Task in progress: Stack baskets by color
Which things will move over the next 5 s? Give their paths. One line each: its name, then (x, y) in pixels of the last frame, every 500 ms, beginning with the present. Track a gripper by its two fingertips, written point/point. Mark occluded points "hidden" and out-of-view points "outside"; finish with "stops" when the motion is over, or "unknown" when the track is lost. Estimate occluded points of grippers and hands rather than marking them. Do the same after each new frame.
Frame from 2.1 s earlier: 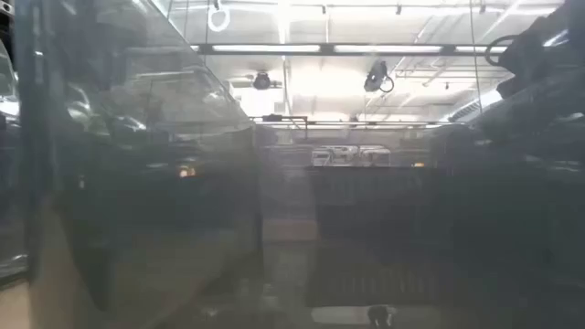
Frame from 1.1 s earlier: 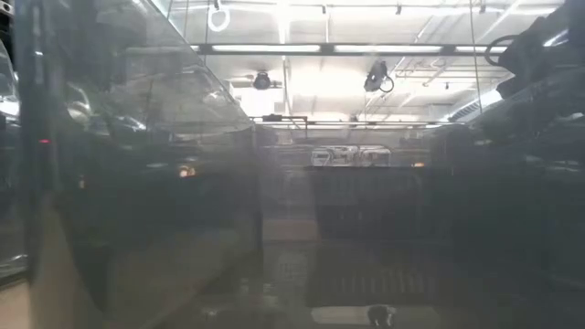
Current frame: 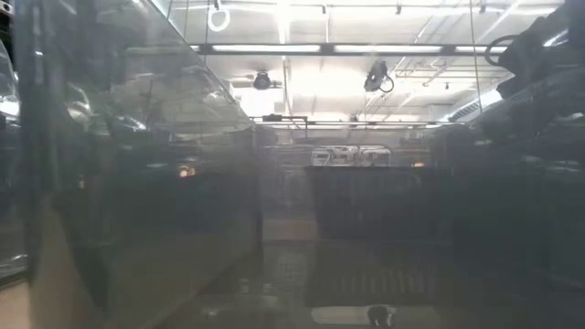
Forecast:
right gripper: (498, 90)/(503, 93) (498, 90)/(503, 93) (498, 90)/(503, 93) (491, 94)/(496, 98) (477, 96)/(483, 104) (476, 57)/(484, 72) (475, 12)/(478, 14) (452, 20)/(454, 24) (453, 7)/(454, 10) stops

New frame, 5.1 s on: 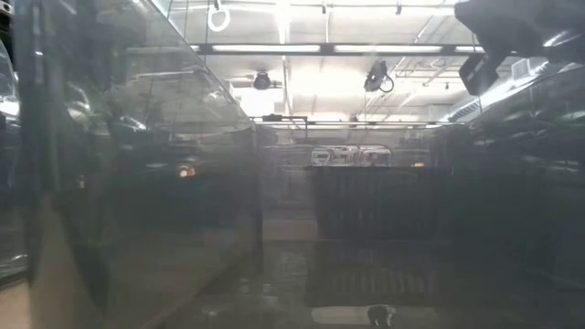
small clear plastic basket: (380, 181) (380, 181) (380, 181) (380, 181) (380, 181) (380, 181) (380, 181) (380, 181) (380, 181) (382, 180) (378, 161)
right gripper: (454, 9)/(456, 13) (460, 5)/(462, 8) (463, 3)/(465, 7) (445, 41)/(448, 44) (432, 66)/(457, 64) (422, 85)/(473, 78) (407, 123)/(411, 122) (404, 154)/(423, 153) (403, 173)/(428, 173) (411, 172)/(426, 172) (406, 151)/(410, 151)

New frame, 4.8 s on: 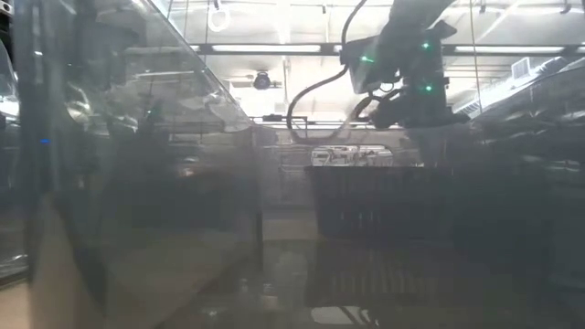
small clear plastic basket: (386, 178) (365, 134) (345, 90) (320, 90) (313, 117) (331, 135) (349, 154) (352, 172) stops
right gripper: (420, 170)/(425, 170) (383, 123)/(388, 123) (346, 75)/(351, 76) (314, 76)/(320, 77) (306, 105)/(312, 106) (325, 125)/(331, 125) (344, 135)/(350, 136) (322, 128)/(330, 131) (258, 106)/(266, 110) (218, 110)/(233, 117) (218, 135)/(237, 143)

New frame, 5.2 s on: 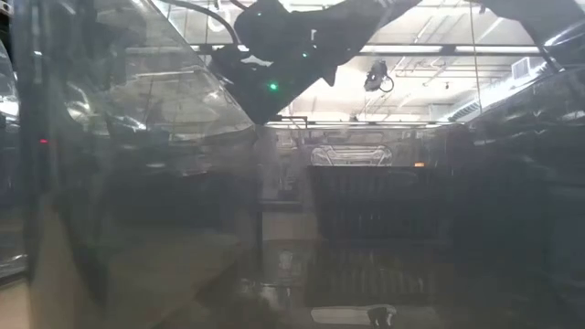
clear plastic basket: (249, 175) (249, 175) (269, 142) (288, 109) (311, 85) (345, 99) (359, 111) (360, 127) (359, 148) (359, 149) (360, 159)
right gripper: (225, 146)/(243, 154) (234, 152)/(239, 154) (263, 110)/(268, 113) (292, 68)/(297, 72) (322, 40)/(327, 43) (357, 65)/(362, 68) (376, 80)/(380, 84) (376, 87)/(382, 89) (366, 89)/(377, 88) (353, 103)/(359, 109) (349, 121)/(354, 125)

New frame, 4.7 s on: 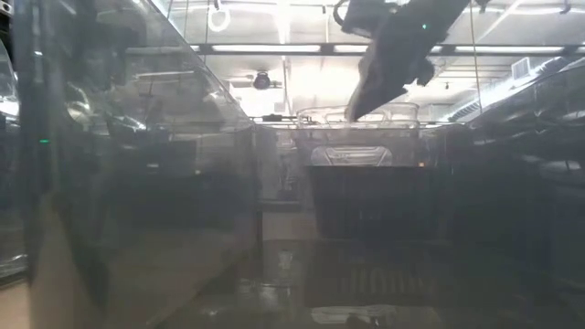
black slotted basket: (373, 203) (373, 203) (373, 203) (373, 203) (373, 203) (373, 203) (369, 197) (360, 162) (398, 114) (446, 108) (482, 143)
clear plastic basket: (358, 149) (361, 165) stops
right gripper: (346, 116)/(353, 122) (351, 124)/(355, 128) (342, 92)/(369, 90) (342, 154)/(348, 158) (345, 183)/(361, 186) (354, 189)/(364, 190) (357, 180)/(362, 180) (361, 128)/(367, 129) (401, 88)/(407, 88) (448, 90)/(454, 90) (485, 124)/(491, 124)

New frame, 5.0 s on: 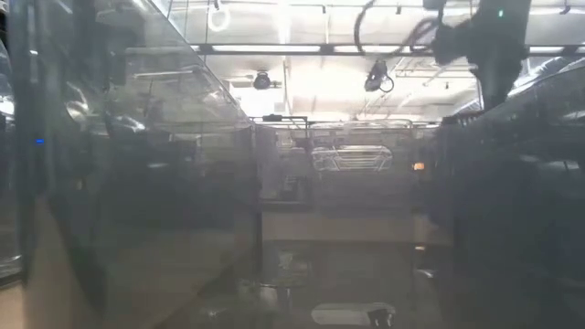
black slotted basket: (482, 143) (498, 186) (501, 203) stops
large translucent grey bin: (324, 187) (324, 187) (324, 187) (324, 187) (324, 187) (324, 187) (324, 187) (324, 187) (324, 187) (324, 187) (344, 168)
right gripper: (485, 124)/(491, 124) (498, 166)/(504, 166) (495, 181)/(501, 181) (494, 183)/(502, 183) (492, 185)/(503, 185) (468, 175)/(485, 175) (429, 134)/(441, 135) (367, 117)/(373, 120) (323, 125)/(329, 127) (279, 132)/(285, 135) (247, 142)/(253, 143)

